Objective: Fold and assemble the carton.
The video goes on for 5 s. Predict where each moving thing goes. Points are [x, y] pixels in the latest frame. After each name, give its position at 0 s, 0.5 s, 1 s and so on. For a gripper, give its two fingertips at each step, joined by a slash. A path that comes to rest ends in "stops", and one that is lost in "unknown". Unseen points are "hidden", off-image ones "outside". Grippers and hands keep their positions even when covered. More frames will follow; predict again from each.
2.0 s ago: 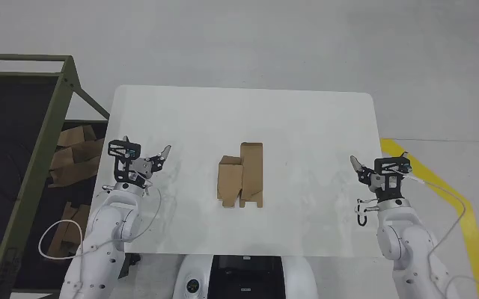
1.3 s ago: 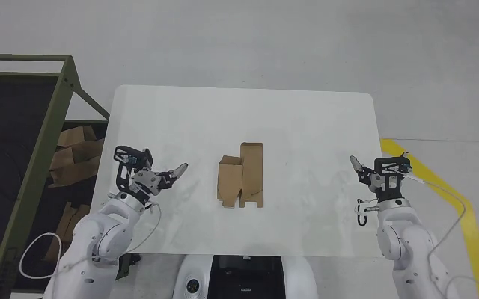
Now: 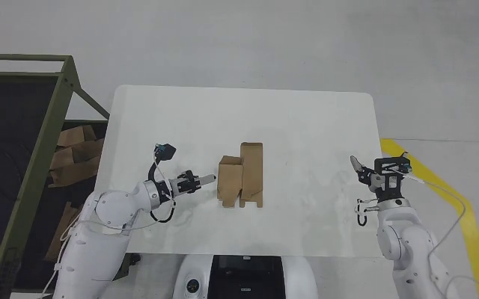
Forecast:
brown cardboard carton: [242, 176] [242, 176] [242, 176] [242, 176] [242, 176] [242, 176] [242, 176] [242, 176] [244, 175] [243, 167] [236, 157]
robot's left gripper: [193, 178]/[215, 178] [204, 179]/[223, 175] [210, 175]/[228, 169] [211, 174]/[227, 169] [209, 174]/[224, 167] [211, 172]/[226, 166] [214, 173]/[228, 166] [218, 174]/[232, 168] [229, 172]/[229, 172] [227, 164]/[227, 164] [218, 156]/[218, 156]
robot's right gripper: [348, 157]/[399, 152] [348, 157]/[399, 152] [348, 157]/[399, 152] [334, 153]/[382, 146] [328, 150]/[370, 142] [327, 151]/[361, 144] [322, 150]/[351, 146] [326, 149]/[352, 147] [327, 150]/[353, 148] [313, 159]/[333, 153] [308, 162]/[317, 157]

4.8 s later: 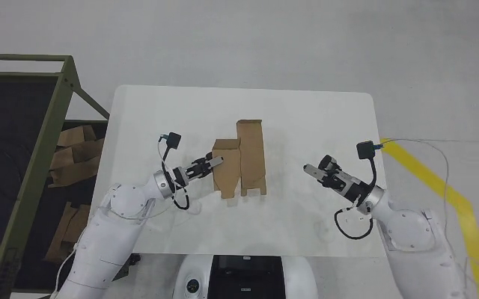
brown cardboard carton: [241, 161] [228, 150] [224, 148] [221, 146] [224, 148] [229, 147] [232, 147] [234, 148] [236, 150] [240, 152] [240, 158]
robot's left gripper: [223, 158]/[223, 158] [208, 151]/[208, 151] [202, 148]/[202, 148] [198, 150]/[198, 150] [202, 151]/[202, 151] [207, 150]/[207, 150] [211, 150]/[211, 150] [212, 151]/[212, 151] [214, 152]/[214, 152] [209, 151]/[208, 154] [194, 156]/[185, 153]
robot's right gripper: [304, 168]/[317, 160] [308, 162]/[317, 157] [291, 164]/[284, 165] [270, 155]/[267, 158] [260, 159]/[259, 160] [254, 154]/[255, 156] [251, 152]/[251, 154] [250, 155]/[250, 156] [250, 157]/[250, 157] [254, 158]/[254, 158] [257, 169]/[257, 169]

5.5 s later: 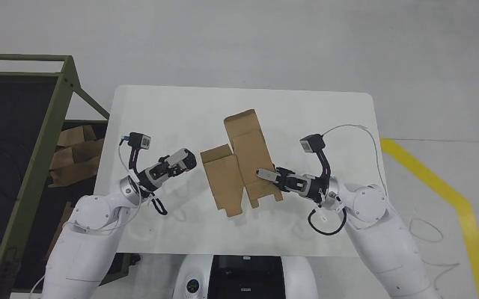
brown cardboard carton: [239, 165] [231, 184] [230, 185] [227, 187] [224, 187] [220, 181] [215, 175] [208, 164] [199, 147] [193, 136] [194, 130]
robot's left gripper: [194, 156]/[185, 152] [202, 155]/[194, 153] [206, 157]/[198, 155] [212, 157]/[206, 154] [217, 157]/[214, 154] [220, 155]/[220, 155] [209, 144]/[209, 144] [191, 131]/[190, 131] [180, 118]/[180, 118] [168, 108]/[168, 108] [165, 104]/[165, 104]
robot's right gripper: [256, 171]/[256, 171] [246, 187]/[246, 187] [245, 188]/[245, 188] [242, 190]/[242, 190] [241, 192]/[241, 191] [240, 193]/[240, 193] [247, 189]/[246, 179] [268, 175]/[263, 167] [266, 177]/[261, 168] [261, 180]/[256, 170] [252, 179]/[246, 170]

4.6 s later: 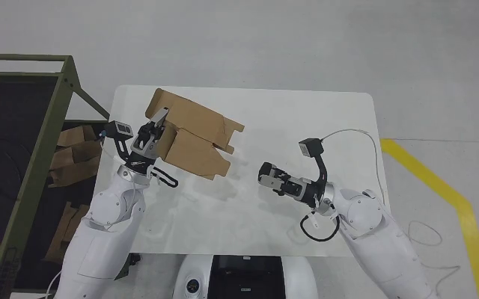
brown cardboard carton: [192, 134] [194, 130] [199, 130] [200, 130] [200, 131] [203, 133] [205, 134] [207, 133] [210, 134] [214, 136] [219, 138]
robot's left gripper: [168, 108]/[168, 108] [166, 103]/[166, 103] [175, 106]/[175, 106] [176, 107]/[176, 107] [176, 108]/[176, 108] [179, 108]/[179, 108] [181, 109]/[181, 109] [182, 109]/[182, 109] [183, 112]/[183, 111] [188, 118]/[188, 118] [191, 123]/[191, 123]
robot's right gripper: [261, 180]/[256, 170] [250, 178]/[242, 169] [244, 163]/[236, 162] [235, 160]/[230, 160] [232, 160]/[228, 161] [229, 162]/[226, 162] [229, 161]/[228, 162] [230, 160]/[230, 160] [236, 157]/[236, 157] [243, 155]/[243, 155] [247, 153]/[247, 153]

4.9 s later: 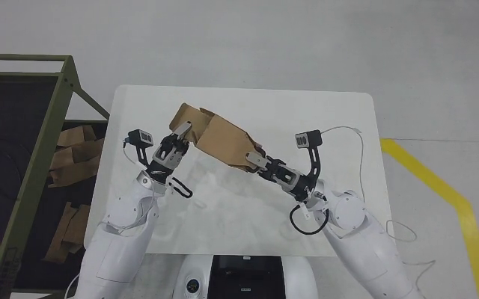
brown cardboard carton: [218, 138] [222, 138] [223, 138] [225, 138] [234, 141] [239, 148] [237, 162] [235, 167] [233, 169] stops
robot's left gripper: [191, 122]/[190, 122] [193, 125]/[193, 125] [193, 126]/[193, 125] [194, 125]/[192, 123] [195, 134]/[178, 120] [184, 126]/[153, 113] [197, 149]/[166, 139] [198, 151]/[167, 142] [204, 155]/[171, 146] [210, 158]/[175, 150] [207, 163]/[167, 156]
robot's right gripper: [246, 154]/[246, 154] [250, 150]/[250, 150] [251, 146]/[251, 146] [251, 147]/[251, 147] [254, 148]/[253, 148] [257, 152]/[257, 152] [257, 167]/[257, 167] stops

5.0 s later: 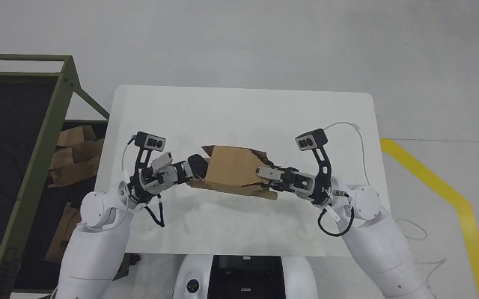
brown cardboard carton: [231, 171] [231, 174] [230, 176] [229, 179] [227, 183] [224, 184] [222, 185] [220, 184] [218, 177] [216, 168] [218, 166]
robot's left gripper: [207, 163]/[167, 156] [205, 172]/[159, 164] [209, 175]/[165, 167] [216, 178]/[175, 169] [221, 186]/[187, 177] [222, 188]/[190, 179] [221, 185]/[209, 181] [217, 183]/[215, 183] [214, 174]/[214, 174] [210, 165]/[210, 165] [211, 164]/[211, 164]
robot's right gripper: [256, 170]/[256, 170] [258, 168]/[258, 168] [256, 170]/[256, 170] [249, 177]/[249, 177] [245, 182]/[245, 182] [243, 182]/[243, 182] [241, 184]/[241, 184] [241, 183]/[241, 183] [253, 175]/[244, 177] [305, 167]/[272, 160] [307, 165]/[271, 161]

